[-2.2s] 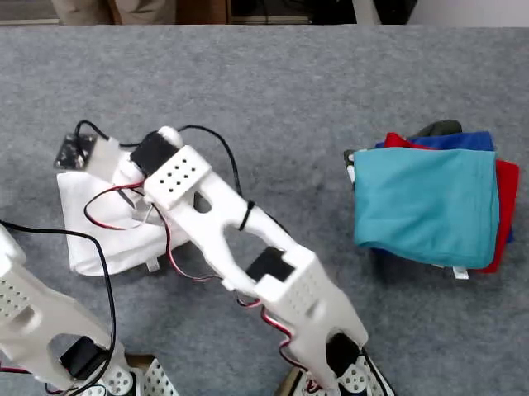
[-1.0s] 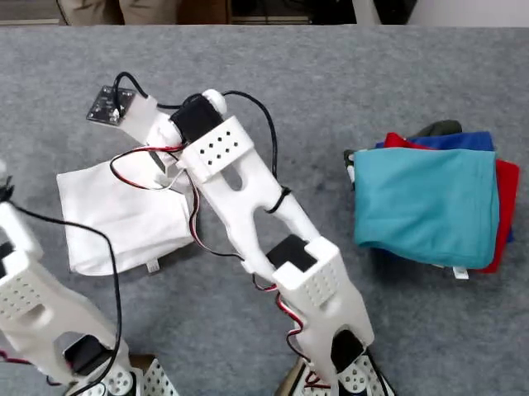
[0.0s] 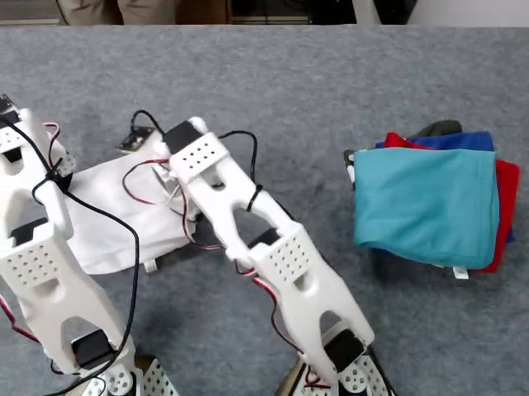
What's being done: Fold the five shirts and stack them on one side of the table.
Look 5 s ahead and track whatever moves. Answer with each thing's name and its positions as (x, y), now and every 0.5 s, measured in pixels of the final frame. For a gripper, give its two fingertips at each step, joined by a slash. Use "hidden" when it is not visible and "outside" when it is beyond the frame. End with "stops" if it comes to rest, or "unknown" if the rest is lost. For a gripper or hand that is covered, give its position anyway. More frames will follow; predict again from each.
right gripper: (193, 215)/(199, 209) (187, 194)/(193, 187) (178, 206)/(184, 200) (180, 192)/(185, 185) (172, 173)/(178, 167) (177, 161)/(183, 155) (184, 159)/(190, 154) (184, 173)/(191, 167) (183, 194)/(189, 188) (191, 202)/(198, 195) (206, 201)/(213, 193)

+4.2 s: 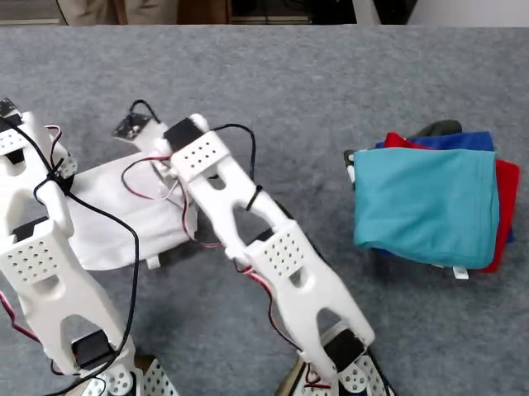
folded white shirt: (126, 208) (126, 208) (126, 208) (126, 208) (126, 208) (126, 209) (127, 210) (166, 202) (262, 182) (358, 162) (401, 162)
left gripper: (66, 188)/(59, 193) (62, 185)/(54, 190) (57, 182)/(50, 187) (55, 180)/(47, 185) outside outside outside (15, 289)/(8, 295) (20, 284)/(13, 291) (25, 280)/(18, 286) (32, 275)/(24, 282)
right gripper: (183, 203)/(188, 196) (197, 202)/(204, 194) (211, 200)/(220, 192) (211, 203)/(225, 193) (188, 210)/(214, 200) (166, 218)/(203, 207) (165, 221)/(189, 215) (208, 213)/(218, 211) (305, 188)/(314, 188) (402, 163)/(410, 165) (440, 163)/(450, 166)

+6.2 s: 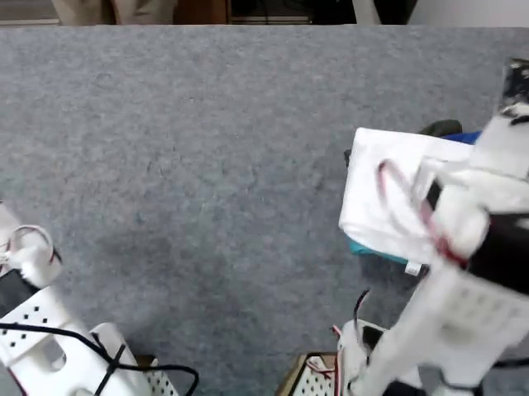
left gripper: (50, 264)/(41, 271) (93, 258)/(83, 262) (129, 271)/(119, 273) (134, 277)/(124, 280) stops
right gripper: (433, 202)/(456, 208) (369, 246)/(381, 245) (351, 250)/(361, 249) (338, 262)/(348, 261) (333, 271)/(343, 270) stops

